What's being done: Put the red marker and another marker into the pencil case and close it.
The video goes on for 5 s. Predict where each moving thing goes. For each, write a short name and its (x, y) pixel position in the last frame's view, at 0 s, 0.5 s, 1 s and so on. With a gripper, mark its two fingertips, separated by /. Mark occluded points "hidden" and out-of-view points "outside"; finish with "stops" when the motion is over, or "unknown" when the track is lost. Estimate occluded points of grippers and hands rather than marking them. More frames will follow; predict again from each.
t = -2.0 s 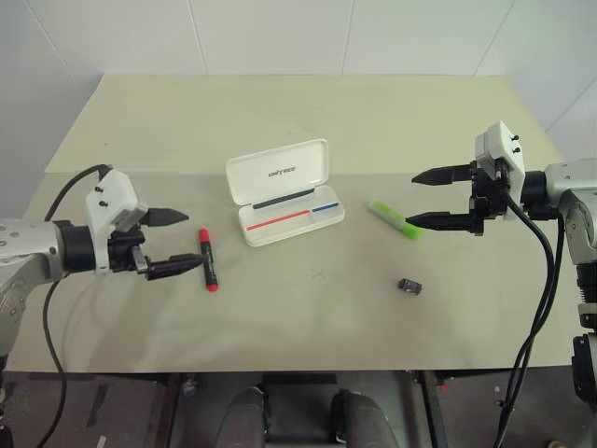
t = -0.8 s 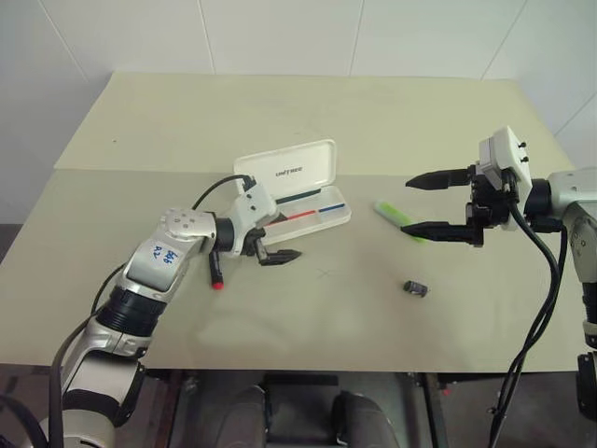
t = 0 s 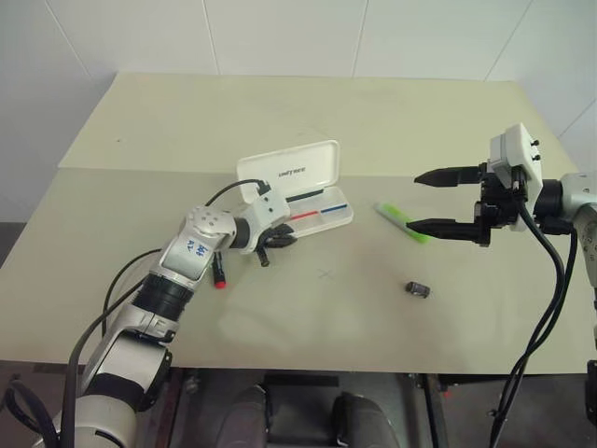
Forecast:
white pencil case: (295, 194) (276, 189) (294, 220) (309, 247) (311, 252) stops
red and black marker: (216, 258) (212, 259) (215, 258) (216, 258) (214, 258) (211, 260) (212, 259) (216, 258) (215, 258) (211, 259) (196, 260)
left gripper: (294, 231)/(298, 239) (276, 232)/(281, 240) (288, 259)/(292, 279) (303, 279)/(305, 314) (266, 268)/(278, 313) (195, 248)/(222, 288) (160, 243)/(196, 268) (181, 237)/(221, 242) (196, 245)/(239, 248) (207, 245)/(219, 245) (202, 248)/(211, 254)
right gripper: (414, 180)/(406, 225) (418, 177)/(409, 221) (418, 181)/(409, 224) (416, 185)/(407, 227) (421, 181)/(413, 226) (427, 172)/(421, 221) (416, 174)/(416, 227) (392, 196)/(398, 253) (393, 193)/(395, 250) (397, 189)/(396, 245) (403, 186)/(402, 242)

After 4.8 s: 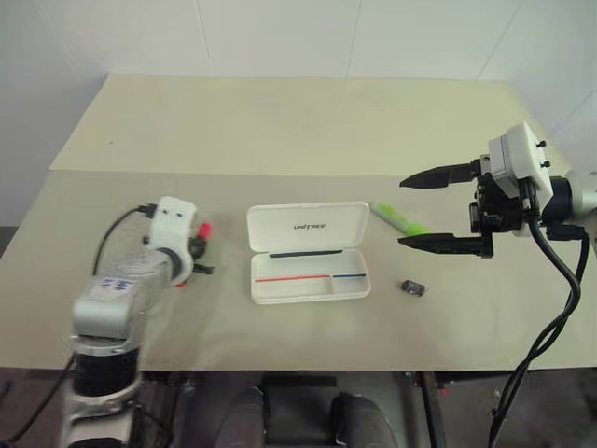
red and black marker: (193, 255) (200, 268) (271, 267) (306, 265) (306, 264) (305, 264) (297, 266) stops
green highlighter: (398, 221) (403, 222) (403, 222) (403, 222) (403, 222) (403, 222) (392, 219) (392, 219) (392, 219) (390, 215) (382, 216)
left gripper: (193, 241)/(204, 243) (215, 259)/(221, 270) (285, 260)/(289, 270) (318, 260)/(321, 270) (328, 253)/(332, 282) (311, 252)/(318, 293) (241, 211)/(260, 261) (238, 211)/(258, 265) (253, 189)/(274, 243) (257, 175)/(280, 227) (238, 193)/(257, 247)
right gripper: (399, 185)/(397, 241) (409, 189)/(409, 243) (413, 193)/(411, 247) (416, 193)/(411, 248) (415, 194)/(410, 246) (417, 201)/(409, 246) (435, 197)/(416, 230) (431, 202)/(410, 229) (422, 211)/(401, 231) (410, 214)/(396, 229) (400, 214)/(393, 230)

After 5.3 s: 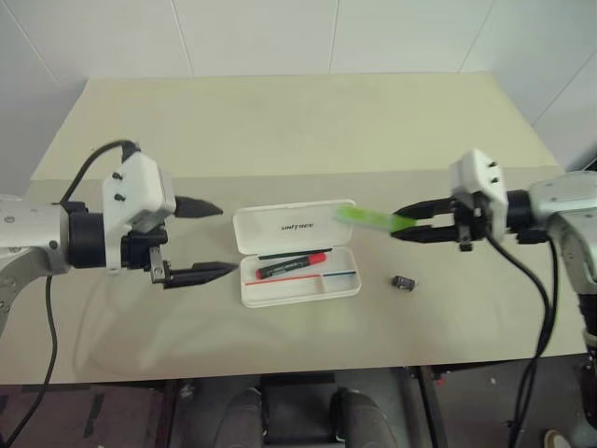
green highlighter: (375, 219) (296, 278) (281, 291) stops
small black eraser: (403, 283) (404, 284) (402, 283) hidden (402, 283) (403, 283) (400, 282) (377, 274) (345, 277) (342, 285) (341, 285)
left gripper: (223, 212)/(239, 266) (212, 240)/(225, 292) (215, 242)/(229, 295) (230, 237)/(242, 293) (253, 234)/(260, 291) (259, 234)/(265, 290) (254, 234)/(262, 289) (251, 234)/(259, 288) (249, 237)/(257, 291) (241, 226)/(253, 280) (225, 181)/(238, 225)
right gripper: (394, 214)/(390, 234) (312, 269)/(312, 288) (293, 281)/(294, 301) (319, 277)/(326, 313) (388, 260)/(388, 301) (414, 256)/(408, 288) (399, 264)/(395, 288) (377, 268)/(375, 282) (341, 266)/(343, 285) (354, 250)/(361, 293) (432, 201)/(428, 246)

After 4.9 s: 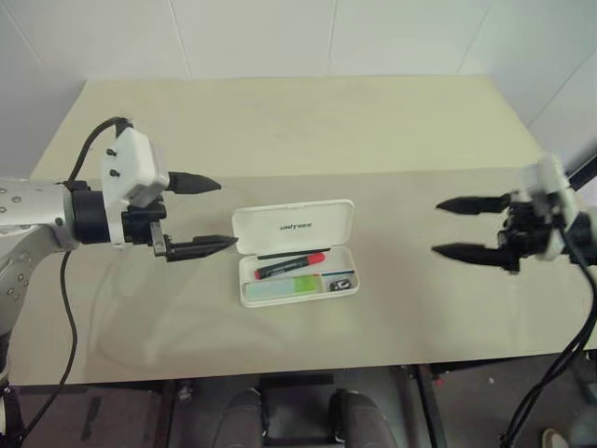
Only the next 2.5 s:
white pencil case: (296, 253) (299, 253) (301, 261) (303, 268) (304, 274) (304, 275)
left gripper: (222, 187)/(239, 240) (235, 161)/(237, 165) (244, 195)/(245, 200) (252, 230)/(254, 235) (263, 259)/(265, 263) (299, 281)/(301, 285)
right gripper: (436, 206)/(431, 248) (417, 179)/(418, 236) (416, 182)/(417, 239) (414, 184)/(415, 242) (404, 192)/(407, 249) (401, 193)/(401, 249)

